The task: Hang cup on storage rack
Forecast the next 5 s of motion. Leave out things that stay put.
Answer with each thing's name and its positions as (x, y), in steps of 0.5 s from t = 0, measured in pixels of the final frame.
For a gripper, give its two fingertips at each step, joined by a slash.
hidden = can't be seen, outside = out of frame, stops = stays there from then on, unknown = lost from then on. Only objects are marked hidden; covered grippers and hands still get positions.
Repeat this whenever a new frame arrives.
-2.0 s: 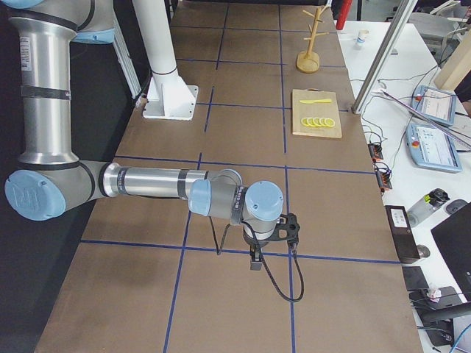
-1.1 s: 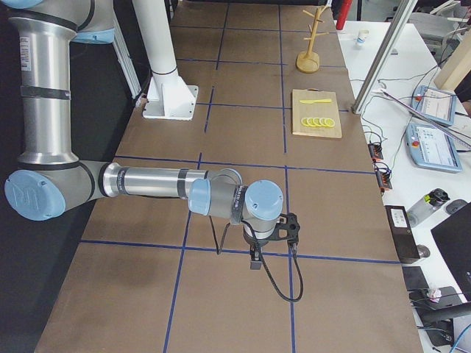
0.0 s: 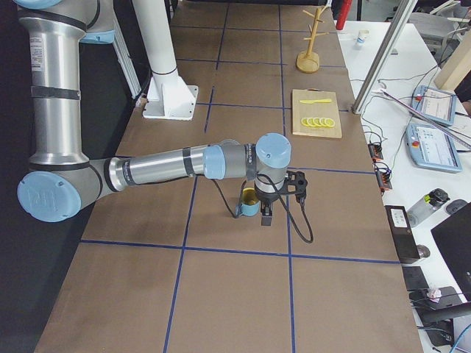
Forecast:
blue cup with yellow inside: (249, 202) (249, 202) (249, 202) (249, 202) (249, 202) (250, 201) (256, 183) (266, 151) (272, 125) (268, 114) (264, 104)
robot's right gripper: (265, 197)/(265, 222) (260, 190)/(260, 213) (256, 194)/(256, 215) (255, 196)/(255, 216) (252, 198)/(252, 217) (252, 205)/(252, 210) (256, 198)/(256, 199) (269, 159)/(269, 160) (267, 121)/(267, 122) (260, 101)/(259, 101) (257, 97)/(256, 97)

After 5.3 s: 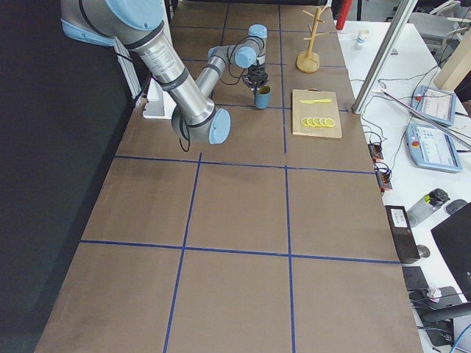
robot's left gripper: outside outside outside outside (264, 6)/(261, 10) (266, 24)/(260, 29) (271, 44)/(261, 47) (267, 70)/(255, 73) (258, 82)/(245, 84) (254, 89)/(243, 92) (256, 92)/(246, 96)
robot's right gripper: (255, 94)/(255, 94) (252, 94)/(251, 94) (257, 92)/(244, 93) (268, 85)/(251, 89) (284, 92)/(267, 99) (294, 111)/(280, 121) (296, 124)/(289, 138) (294, 131)/(294, 147) (291, 138)/(294, 154) stops

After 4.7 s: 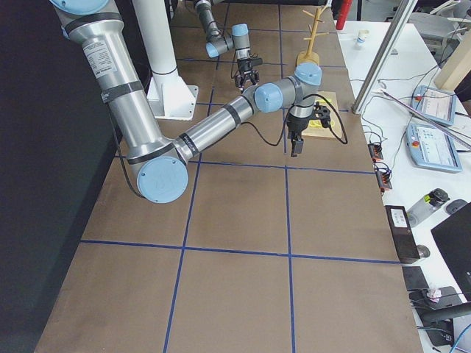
blue cup with yellow inside: hidden hidden hidden (269, 84) (280, 69) (293, 52) (310, 41) (327, 31) (332, 28) stops
robot's left gripper: (255, 91)/(244, 95) (256, 93)/(246, 96) (253, 95)/(250, 96) (260, 86)/(258, 87) (275, 71)/(273, 71) (284, 54)/(285, 53) (304, 39)/(305, 38) (319, 36)/(321, 34) (327, 35)/(329, 32) (330, 32)/(332, 29) (330, 30)/(332, 26)
robot's right gripper: (290, 139)/(294, 156) (290, 139)/(294, 155) (290, 138)/(294, 155) (293, 138)/(296, 155) (296, 144)/(301, 163) (296, 150)/(302, 169) (296, 149)/(302, 169) (297, 148)/(303, 167) (298, 147)/(304, 167) stops

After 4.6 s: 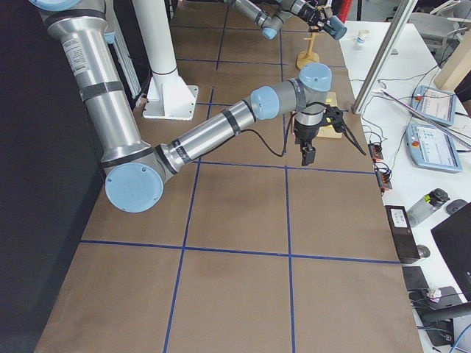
blue cup with yellow inside: (335, 28) (333, 28) (331, 28) (329, 29) (328, 27) (326, 26) (324, 24) (323, 25) stops
robot's left gripper: (330, 32)/(332, 28) (330, 30)/(332, 26) (326, 32)/(328, 28) (326, 29)/(328, 25) (326, 26)/(328, 22) (323, 25)/(325, 21) (320, 22)/(322, 19) (319, 23)/(321, 19) stops

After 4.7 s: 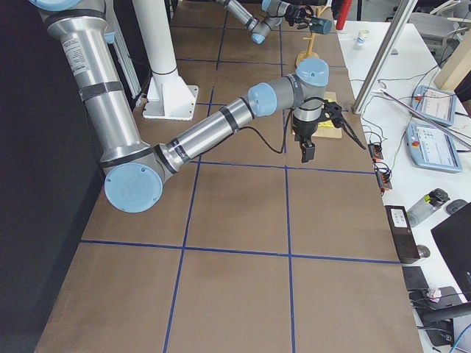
robot's left gripper: (318, 24)/(319, 21) (316, 26)/(320, 19) (312, 29)/(320, 13) (313, 26)/(321, 11) (309, 20)/(318, 4) (307, 10)/outside (309, 1)/outside outside outside outside outside
robot's right gripper: (298, 141)/(305, 161) (298, 142)/(305, 161) (298, 142)/(305, 161) (298, 142)/(305, 161) (298, 141)/(305, 161) (298, 141)/(305, 161) (297, 143)/(304, 163) (296, 151)/(301, 172) (291, 161)/(295, 183) (288, 167)/(290, 189) (284, 171)/(286, 194)

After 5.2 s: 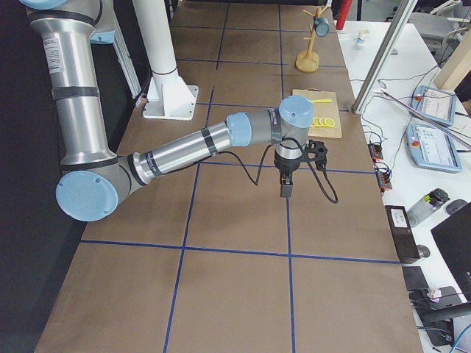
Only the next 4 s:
robot's right gripper: (283, 173)/(284, 195) (277, 175)/(277, 198) (272, 181)/(272, 204) (271, 183)/(269, 207) (262, 193)/(261, 217) (253, 219)/(253, 245) (254, 233)/(254, 260) stops

